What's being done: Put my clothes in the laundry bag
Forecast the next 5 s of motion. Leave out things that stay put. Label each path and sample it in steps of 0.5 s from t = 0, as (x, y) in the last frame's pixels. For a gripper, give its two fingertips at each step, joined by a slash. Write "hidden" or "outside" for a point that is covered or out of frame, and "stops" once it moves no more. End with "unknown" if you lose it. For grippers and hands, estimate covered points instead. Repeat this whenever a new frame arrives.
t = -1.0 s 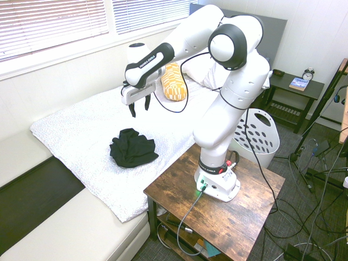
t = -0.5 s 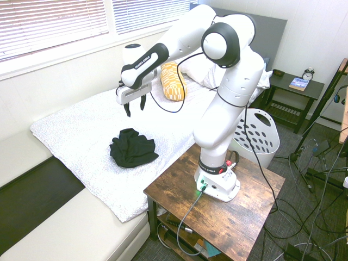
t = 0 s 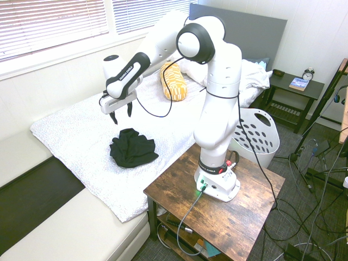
black garment: (133, 149) (133, 149) (133, 149) (133, 149) (133, 149) (134, 149) (135, 149) (135, 149) (136, 148) (134, 145) (131, 142)
white robot gripper with black fingers: (116, 124)/(129, 117) (113, 141)/(124, 132) (111, 148)/(121, 137) (111, 150)/(123, 137) (115, 155)/(128, 142) (120, 157)/(132, 146) (126, 155)/(133, 148) (129, 153)/(132, 150) (130, 151)/(133, 148) (129, 143)/(132, 141) (127, 133)/(131, 132)

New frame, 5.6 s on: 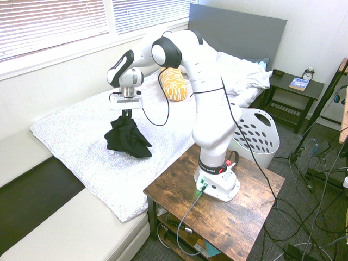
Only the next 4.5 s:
black garment: (127, 138) (145, 117) (176, 93) (215, 83) (248, 91) (256, 112) (252, 131) hidden hidden hidden
white robot gripper with black fingers: (125, 121)/(129, 121) (144, 95)/(147, 95) (177, 68)/(180, 67) (214, 59)/(216, 57) (244, 67)/(246, 65) (255, 89)/(258, 87) (252, 110)/(258, 106) (241, 102)/(247, 97) (205, 93)/(212, 86) (181, 93)/(189, 85)

